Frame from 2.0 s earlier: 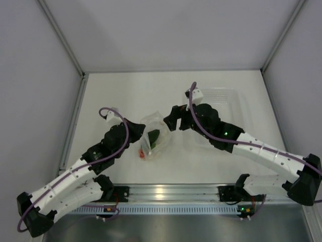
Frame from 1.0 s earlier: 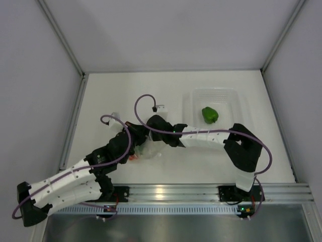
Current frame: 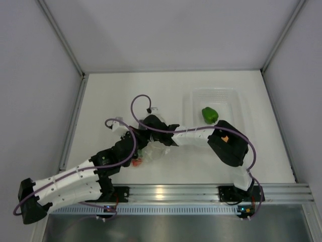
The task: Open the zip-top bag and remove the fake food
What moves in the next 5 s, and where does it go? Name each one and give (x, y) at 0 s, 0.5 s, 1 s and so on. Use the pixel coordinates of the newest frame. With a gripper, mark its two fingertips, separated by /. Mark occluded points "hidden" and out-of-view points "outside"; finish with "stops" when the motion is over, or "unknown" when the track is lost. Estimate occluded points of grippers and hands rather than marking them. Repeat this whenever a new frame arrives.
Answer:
clear zip-top bag: (150, 145) (146, 148) (144, 150) (142, 152) (142, 151) (146, 147) (153, 140) (153, 135) (150, 129) stops
dark green avocado: hidden hidden (140, 154) (138, 155) (141, 154) hidden hidden hidden (182, 98) hidden (223, 110)
cherry tomato sprig with leaves: (138, 158) (135, 163) (135, 164) (134, 167) (134, 165) (141, 161) (151, 154) (153, 149) (150, 139) (148, 136) (145, 142)
robot's left gripper: (150, 130)/(150, 130) (147, 134)/(147, 134) (141, 134)/(141, 134) (140, 138)/(140, 138) (138, 137)/(138, 137) (140, 133)/(140, 133) (139, 135)/(139, 135) (143, 126)/(143, 126) (138, 127)/(138, 127) (137, 127)/(137, 127) (141, 124)/(141, 124)
robot's right gripper: (137, 137)/(146, 137) (132, 144)/(142, 143) (132, 147)/(144, 145) (129, 155)/(143, 152) (134, 155)/(143, 152) (143, 149)/(153, 145) (150, 132)/(160, 128) (143, 130)/(153, 124) (157, 115)/(167, 110) (205, 101)/(216, 102) (217, 106)/(229, 108)

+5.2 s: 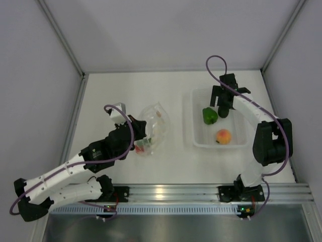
clear zip-top bag: (152, 129) (159, 128) (163, 129) (164, 132) (157, 136) (148, 141) (148, 139) (159, 135) stops
cherry tomato sprig with leaves: (143, 146) (155, 146) (155, 149) (155, 151) (148, 153) (140, 157) (139, 152) (159, 146) (158, 146) (155, 145) (155, 144)
robot's left gripper: (144, 122)/(144, 122) (148, 121)/(148, 121) (154, 120)/(154, 120) (156, 121)/(156, 121) (152, 124)/(152, 124) (141, 125)/(141, 125) (141, 123)/(141, 123) (144, 128)/(144, 128) (143, 132)/(143, 132) stops
robot's right gripper: (215, 105)/(231, 107) (195, 107)/(199, 108) (171, 120)/(173, 120) (162, 123)/(163, 122) (153, 125)/(154, 125) (145, 144)/(147, 144) (158, 141)/(159, 141) (170, 130)/(172, 130) (160, 141)/(167, 139) (158, 143)/(165, 141) (156, 141)/(162, 140)

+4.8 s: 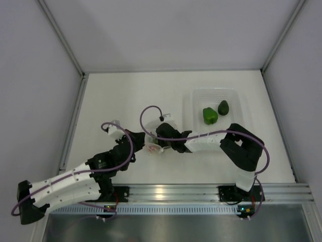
clear zip-top bag: (159, 137) (158, 136) (158, 136) (159, 135) (158, 134) (159, 136) (161, 138) (164, 140) (165, 140) (160, 135) (144, 130)
cherry tomato sprig with leaves: (155, 144) (155, 143) (155, 141) (158, 138) (162, 134) (163, 132) (161, 130) (161, 127) (164, 122) (171, 112) (206, 93)
robot's left gripper: (143, 133)/(143, 133) (143, 135)/(143, 135) (144, 136)/(144, 136) (143, 135)/(143, 135) (142, 135)/(142, 135) (140, 132)/(140, 132) (144, 130)/(144, 130) (145, 132)/(145, 132) (145, 131)/(145, 131) (142, 131)/(142, 131) (126, 120)/(126, 120)
robot's right gripper: (159, 142)/(165, 141) (152, 138)/(159, 137) (153, 136)/(154, 135) (158, 133)/(158, 133) (160, 128)/(160, 128) (159, 134)/(159, 134) (155, 128)/(155, 127) (163, 122)/(163, 122) (164, 116)/(164, 116) (157, 114)/(157, 114) (212, 86)/(212, 86)

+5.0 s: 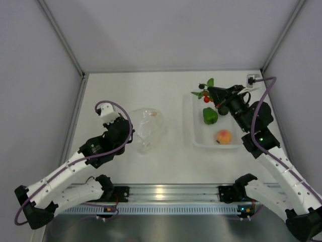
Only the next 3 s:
clear zip-top bag: (145, 130) (131, 133) (128, 123) (136, 124) (143, 125) stops
cherry tomato sprig with leaves: (204, 91) (227, 115) (228, 123) stops
robot's left gripper: (127, 121)/(127, 121) (121, 117)/(121, 117) (116, 104)/(116, 104) (127, 106)/(138, 104) (113, 110)/(132, 103) (85, 126)/(105, 121) (75, 135)/(96, 129)
robot's right gripper: (209, 87)/(209, 87) (227, 109)/(228, 110) (224, 109)/(241, 115) (224, 116)/(241, 118) (232, 119)/(252, 120) (249, 122)/(273, 124) (251, 128)/(275, 130)

